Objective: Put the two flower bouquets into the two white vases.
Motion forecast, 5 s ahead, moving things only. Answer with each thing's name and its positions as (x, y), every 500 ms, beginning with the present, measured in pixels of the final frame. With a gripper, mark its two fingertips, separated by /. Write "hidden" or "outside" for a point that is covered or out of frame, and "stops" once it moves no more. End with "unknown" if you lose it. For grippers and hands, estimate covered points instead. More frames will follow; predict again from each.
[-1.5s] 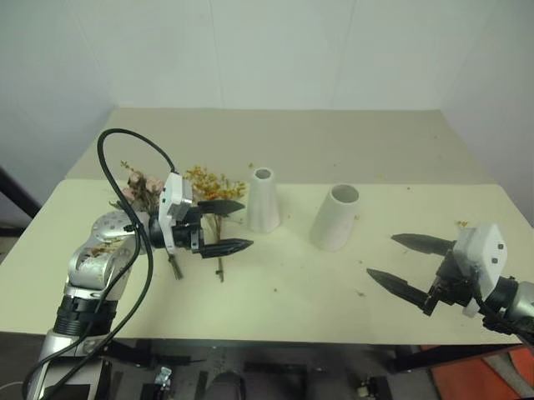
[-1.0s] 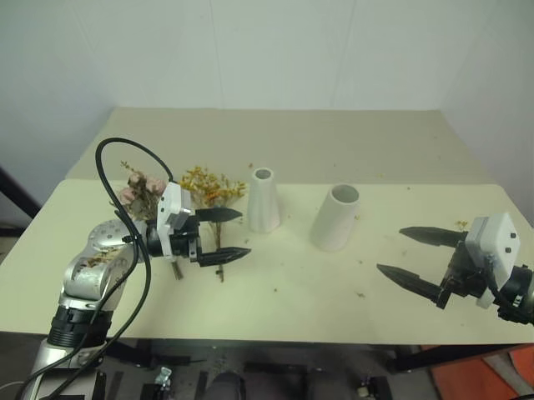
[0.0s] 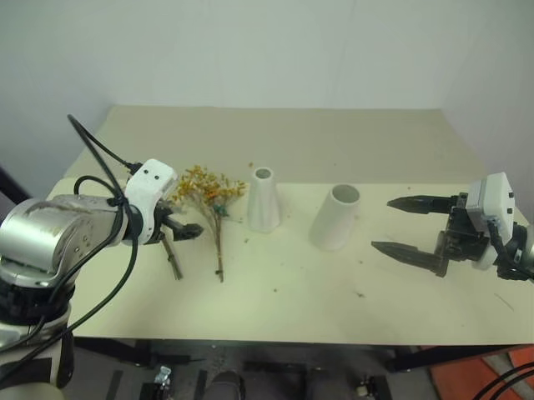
pink rose bouquet: (151, 208) (151, 208) (151, 208) (150, 208) (152, 179) (159, 74) (234, 46) (305, 29) (365, 46) (395, 55) (399, 62)
yellow flower bouquet: (212, 212) (212, 212) (212, 212) (212, 212) (227, 217) stops
left gripper: (180, 207)/(204, 229) (173, 214)/(192, 234) (165, 221)/(180, 239) (157, 232)/(162, 238) (145, 207)/(151, 210) (159, 134)/(165, 137) (235, 105)/(240, 108) (305, 83)/(310, 86) (359, 109)/(364, 112) (376, 130)/(381, 133) (374, 143)/(379, 147)
right gripper: (386, 203)/(370, 242) (382, 199)/(368, 239) (377, 195)/(365, 235) (374, 193)/(363, 234) (374, 193)/(363, 235) (376, 194)/(363, 233) (388, 197)/(370, 233) (400, 202)/(377, 235) (406, 202)/(380, 236) (421, 199)/(392, 232) (421, 202)/(392, 231)

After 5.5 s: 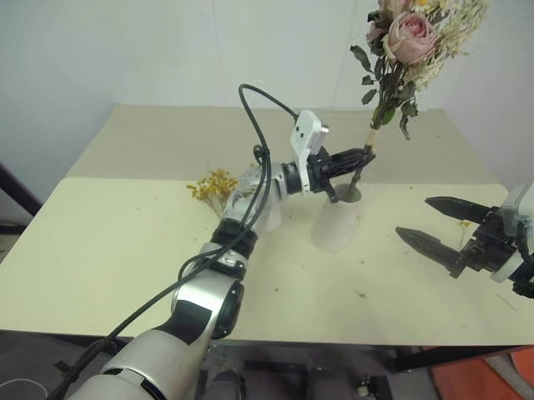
pink rose bouquet: (401, 71) (389, 88) (388, 102) (382, 140) stops
yellow flower bouquet: (227, 217) (227, 217) (227, 217) (227, 217) (227, 217) (227, 217) (227, 217) (227, 217) (229, 211) (197, 151) (173, 82)
left gripper: (371, 152)/(375, 155) (358, 168)/(362, 173) (355, 174)/(360, 179) (327, 161)/(348, 188) (268, 170)/(287, 195) (227, 219)/(249, 238) (229, 237)/(249, 262) (229, 239)/(249, 256) (226, 242)/(231, 247) (200, 193)/(205, 197) (183, 142)/(189, 145)
right gripper: (425, 200)/(395, 228) (425, 200)/(395, 228) (425, 200)/(395, 228) (423, 201)/(394, 230) (412, 207)/(386, 239) (396, 207)/(376, 242) (394, 205)/(375, 240) (392, 208)/(374, 243) (389, 217)/(373, 253) (389, 210)/(372, 245) (389, 205)/(371, 239)

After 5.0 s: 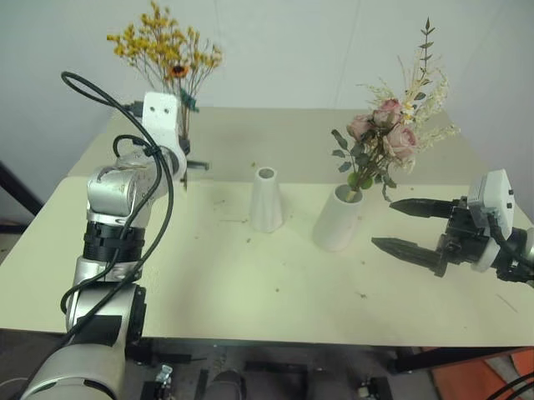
yellow flower bouquet: (173, 82) (209, 35) (244, 30) (260, 30) (267, 38) (268, 53) (270, 67) (272, 80) (271, 98) (269, 117) (268, 132)
left gripper: (183, 142)/(189, 145) (222, 88)/(227, 90) (254, 82)/(258, 84) (270, 78)/(275, 81) (275, 90)/(279, 93) (274, 108)/(279, 111) (274, 126)/(278, 129) (273, 142)/(277, 144) (268, 144)/(279, 153) (264, 147)/(282, 162) (257, 149)/(281, 170)
right gripper: (389, 205)/(371, 239) (389, 200)/(369, 233) (389, 194)/(365, 227) (390, 188)/(365, 221) stops

